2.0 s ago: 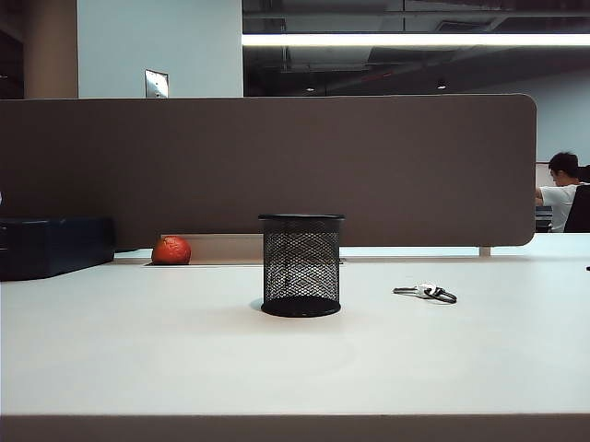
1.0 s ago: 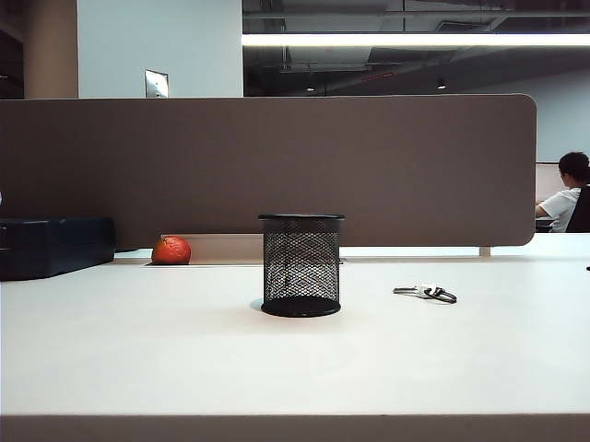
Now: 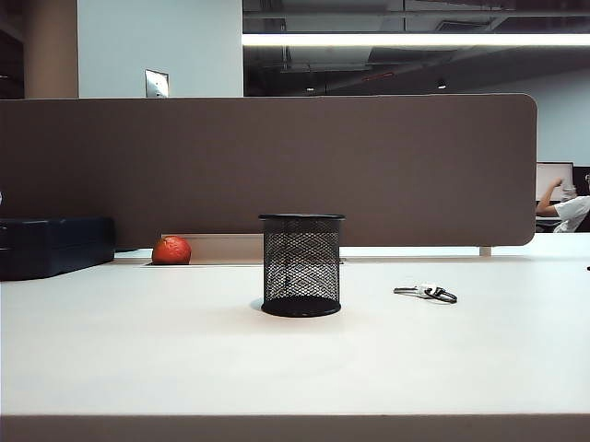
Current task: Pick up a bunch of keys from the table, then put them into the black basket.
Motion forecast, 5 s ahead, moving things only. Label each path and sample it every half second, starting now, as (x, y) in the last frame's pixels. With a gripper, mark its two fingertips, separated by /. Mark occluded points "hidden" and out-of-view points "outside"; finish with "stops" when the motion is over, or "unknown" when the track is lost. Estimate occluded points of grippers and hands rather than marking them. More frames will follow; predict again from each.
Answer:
bunch of keys with black ring: (426, 293) (426, 293) (426, 293) (426, 293) (426, 293) (426, 293) (426, 293) (426, 293) (426, 293) (432, 294) (440, 293)
robot's right gripper: outside outside (508, 33)/(554, 67) (421, 151)/(479, 186) (398, 221)/(455, 247) (397, 261)/(456, 283) (393, 274)/(450, 293) (391, 281)/(444, 299) (412, 294)/(436, 300) (435, 300)/(437, 300) (434, 300)/(436, 300)

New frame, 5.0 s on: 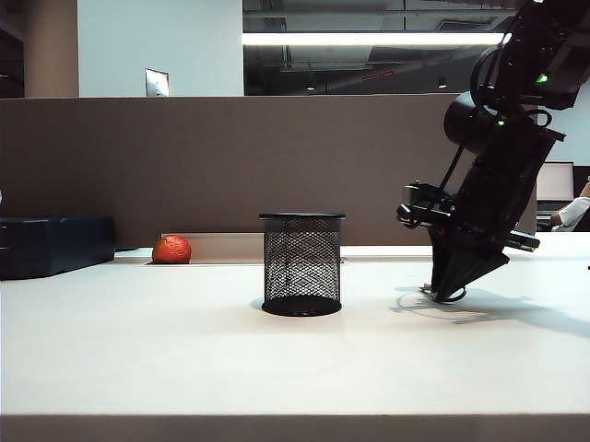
bunch of keys with black ring: (441, 294) (432, 264) (420, 218) (396, 169) (378, 125) (358, 105) (332, 101) (320, 128) (308, 171) (308, 201) (302, 265)
robot's right gripper: (435, 300)/(436, 300) (423, 262)/(424, 263) (410, 212)/(412, 213) (396, 165)/(397, 165) (375, 118)/(376, 119) (352, 83)/(353, 84) (317, 74)/(318, 75) (317, 110)/(319, 111) (302, 148)/(304, 150) (300, 193)/(302, 195) (294, 187)/(308, 200)

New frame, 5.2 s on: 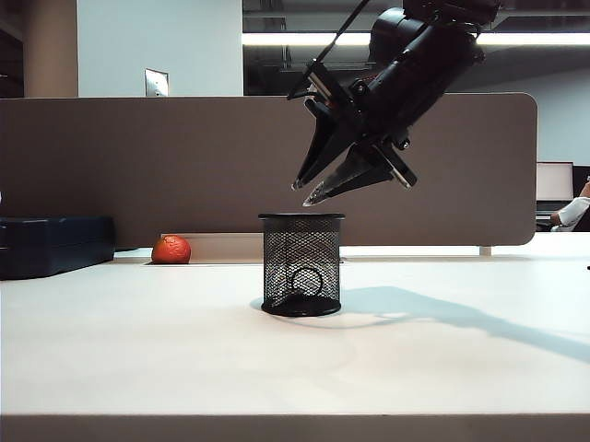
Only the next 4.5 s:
robot's right gripper: (294, 187)/(308, 200) (303, 179)/(303, 179) (384, 98)/(385, 99) (498, 20)/(499, 20) outside outside outside outside outside outside

